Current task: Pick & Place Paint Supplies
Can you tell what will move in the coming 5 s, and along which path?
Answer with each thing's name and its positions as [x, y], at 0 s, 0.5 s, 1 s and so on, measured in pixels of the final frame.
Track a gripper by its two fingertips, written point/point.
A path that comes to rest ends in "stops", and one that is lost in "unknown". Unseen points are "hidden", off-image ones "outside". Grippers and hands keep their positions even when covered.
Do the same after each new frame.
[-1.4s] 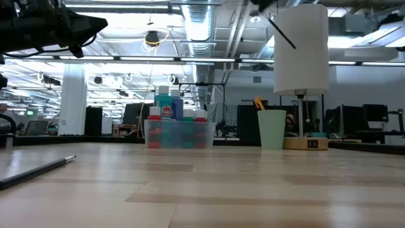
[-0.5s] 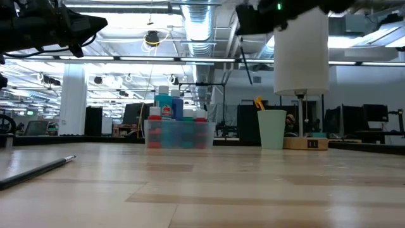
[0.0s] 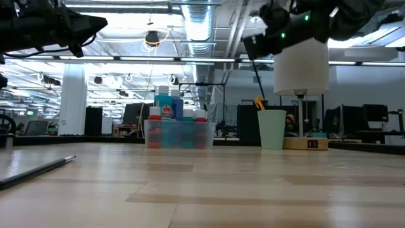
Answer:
black paintbrush: [258, 76] [260, 92] [263, 107] [265, 123] stops
black paintbrush: [35, 172] [35, 172] [35, 172] [35, 172] [35, 172] [35, 172] [35, 172] [55, 166] [109, 133] [170, 72] [243, 52]
robot's right gripper: [248, 51]/[248, 51] [257, 71]/[257, 71] [255, 73]/[256, 73] [250, 63]/[257, 62] [189, 58]/[199, 61] [83, 69]/[108, 77] [65, 124]/[94, 129] [55, 159]/[88, 161] [95, 173]/[96, 173] [152, 76]/[152, 76] [224, 24]/[224, 24]

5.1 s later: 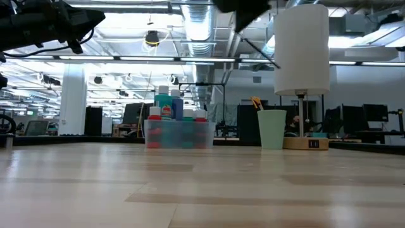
black paintbrush: [259, 51] [269, 86] [278, 122] [286, 150] [289, 151] [295, 152] [280, 137] [231, 127] [207, 150] stops
robot's right gripper: [236, 29]/[236, 29] [266, 35]/[266, 35] [256, 76]/[256, 76] [284, 131]/[275, 126] [296, 153]/[281, 149] [282, 154]/[279, 154] [250, 139]/[250, 139] [229, 79]/[229, 79] [212, 111]/[215, 110] [171, 134]/[179, 132] [176, 148]/[185, 146]

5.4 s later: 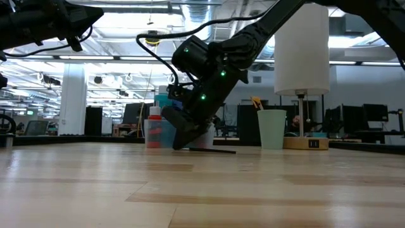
black paintbrush: [208, 151] [212, 95] [249, 77] [260, 85] [261, 103] [263, 120] stops
robot's right gripper: [179, 160]/[180, 160] [181, 92]/[181, 92] [241, 50]/[241, 50] [237, 68]/[237, 68] [235, 86]/[235, 86] [240, 87]/[244, 84] [224, 17]/[224, 22] [283, 19]/[283, 19] [306, 39]/[306, 39] [313, 61]/[313, 61] [313, 64]/[313, 65]

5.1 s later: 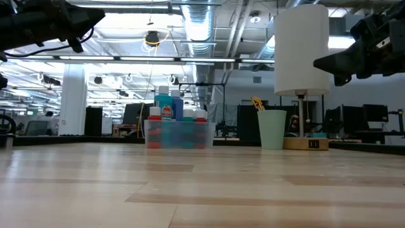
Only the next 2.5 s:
robot's left gripper: [104, 13]/[104, 13] [111, 23]/[111, 23] [118, 36]/[118, 36] [120, 41]/[120, 41] [109, 19]/[109, 19] [101, 8]/[101, 8]

